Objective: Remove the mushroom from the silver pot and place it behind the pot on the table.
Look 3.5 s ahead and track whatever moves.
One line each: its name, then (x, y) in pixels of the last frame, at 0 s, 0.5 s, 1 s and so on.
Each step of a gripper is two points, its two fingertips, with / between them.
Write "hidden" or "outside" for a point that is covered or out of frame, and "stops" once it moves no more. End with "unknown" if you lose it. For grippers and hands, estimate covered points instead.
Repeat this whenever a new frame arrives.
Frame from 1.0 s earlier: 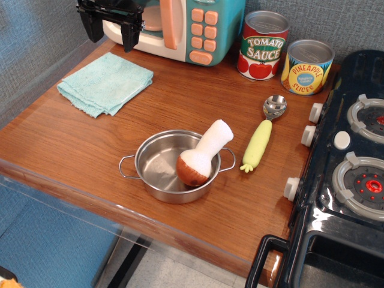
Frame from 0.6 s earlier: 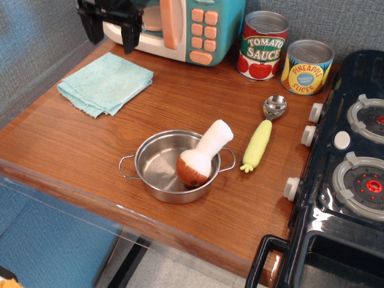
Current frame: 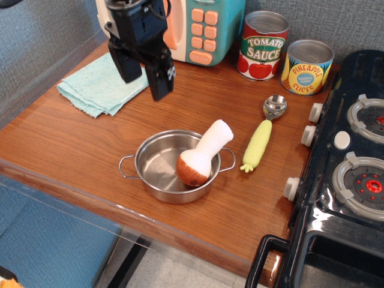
plush mushroom: (202, 155) (202, 155) (200, 154) (194, 149) (188, 139) (181, 96) (173, 73) (189, 91)
black robot gripper: (131, 80)/(160, 98) (179, 113)/(207, 141) (205, 128)/(232, 158) (211, 130)/(232, 156) (210, 121)/(221, 134) (198, 77)/(211, 88) (189, 55)/(202, 65) (176, 51)/(205, 65)

